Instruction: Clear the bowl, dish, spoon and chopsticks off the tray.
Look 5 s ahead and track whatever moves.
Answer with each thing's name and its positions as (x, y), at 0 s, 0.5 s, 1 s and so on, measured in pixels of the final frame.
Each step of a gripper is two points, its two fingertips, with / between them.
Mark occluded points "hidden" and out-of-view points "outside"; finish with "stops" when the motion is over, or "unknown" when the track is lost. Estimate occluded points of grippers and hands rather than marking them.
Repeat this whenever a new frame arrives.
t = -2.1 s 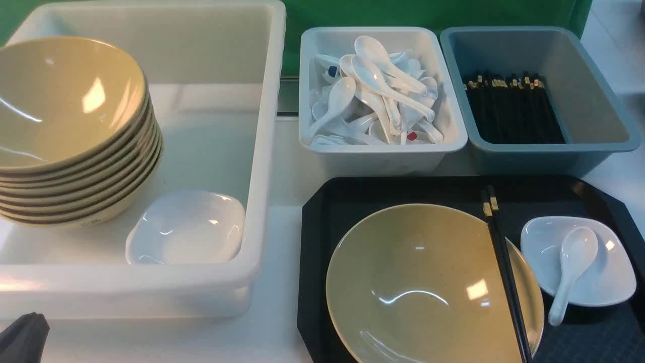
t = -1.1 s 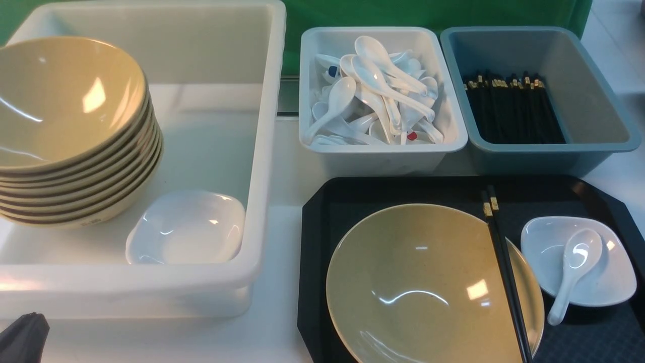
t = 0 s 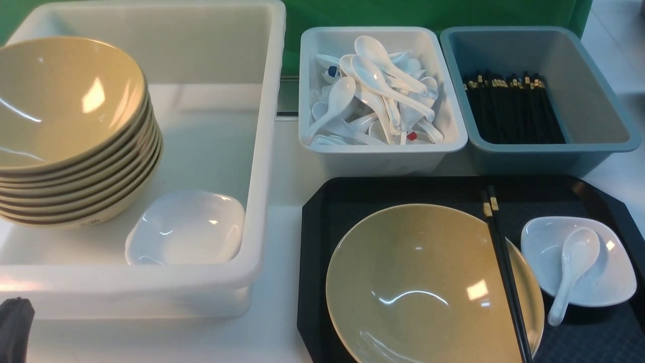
black chopsticks: (508, 275) (508, 275) (508, 275) (508, 275) (508, 275) (507, 275) (505, 275) (519, 164) (529, 76) (525, 70) (517, 111)
robot's left gripper: (22, 311)/(22, 311) (63, 300)/(63, 300) (23, 258)/(23, 258) (102, 232)/(102, 232) (292, 304)/(292, 304) (298, 349)/(298, 349) (294, 346)/(294, 346) (291, 334)/(291, 334) (356, 216)/(356, 216) (346, 249)/(346, 249) (323, 115)/(323, 115)
robot's right gripper: outside outside outside outside (538, 289)/(544, 285) (485, 270)/(533, 256) (478, 292)/(516, 279) (490, 226)/(501, 221) (540, 12)/(551, 12) (518, 54)/(551, 55) (565, 102)/(612, 93)

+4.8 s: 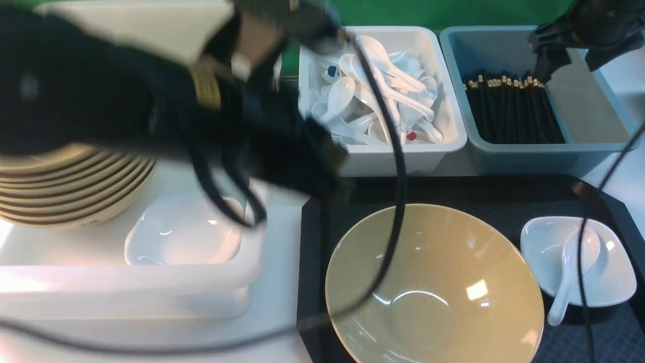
white soup spoon: (573, 271) (573, 271) (572, 274) (568, 280) (580, 266) (526, 133) (420, 24) (385, 83) stops
large tan bowl: (434, 291) (434, 291) (434, 291) (434, 291) (434, 291) (434, 291) (434, 291) (434, 291) (434, 291) (440, 290) (411, 235)
robot's left gripper: (336, 152)/(336, 152) (318, 162)/(318, 162) (326, 184)/(326, 184) (322, 197)/(322, 197) (321, 199)/(321, 199) (274, 237)/(274, 237) (287, 274)/(287, 274) (269, 250)/(269, 250) (330, 182)/(356, 204) (355, 226)/(383, 250) (350, 168)/(352, 168)
robot's right gripper: (542, 75)/(589, 66) (587, 233)/(638, 229) (550, 276)/(596, 286) (548, 280)/(586, 286) (561, 288)/(580, 288) (540, 132)/(558, 129) (397, 13)/(415, 13) outside (533, 82)/(550, 73) outside (639, 184)/outside

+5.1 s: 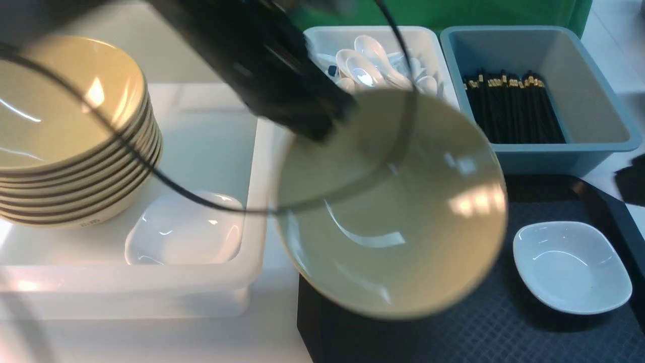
large tan bowl: (391, 203) (141, 107) (46, 87) (50, 98) stops
small white dish: (572, 267) (572, 267) (572, 267) (572, 267) (572, 267) (572, 267) (572, 267) (580, 272) (540, 260) (411, 165) (194, 193)
robot's left gripper: (314, 124)/(316, 125) outside outside outside outside (314, 148)/(359, 166) (486, 232)/(528, 258) (528, 241)/(565, 262) (529, 243)/(532, 244) (347, 89)/(349, 89) (121, 166)/(123, 166)
robot's right gripper: (618, 187)/(632, 175) (413, 125)/(414, 121) (410, 152)/(411, 148) (359, 46)/(361, 42) (360, 79)/(362, 75) (517, 102)/(519, 99) outside outside outside (527, 162)/(530, 158) (361, 184)/(364, 179)

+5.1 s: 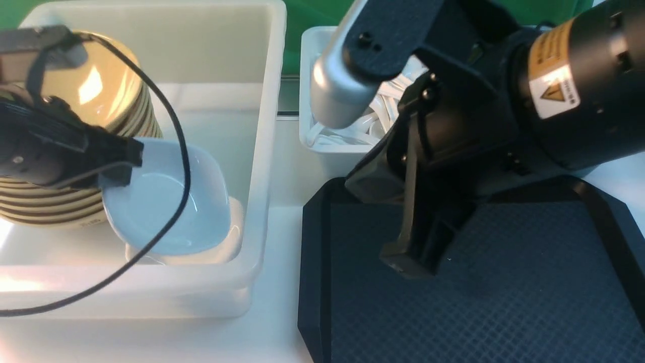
small white dish: (165, 197) (168, 214) (185, 227) stops
robot's left gripper: (124, 173)/(126, 173) (131, 191)/(157, 198) (92, 149)/(123, 156) (70, 224)/(70, 224) outside outside outside outside outside outside outside
robot's right gripper: (359, 187)/(361, 182) (371, 199)/(373, 194) (382, 205)/(384, 199) (457, 199)/(459, 193) (546, 160)/(551, 150) (539, 169)/(545, 157) (597, 185)/(600, 180) outside outside stops

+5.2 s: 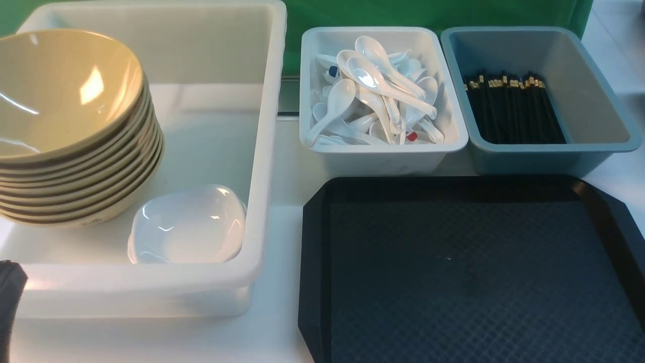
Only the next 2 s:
robot's left gripper: (11, 273)/(11, 273) (40, 326)/(40, 326) stops

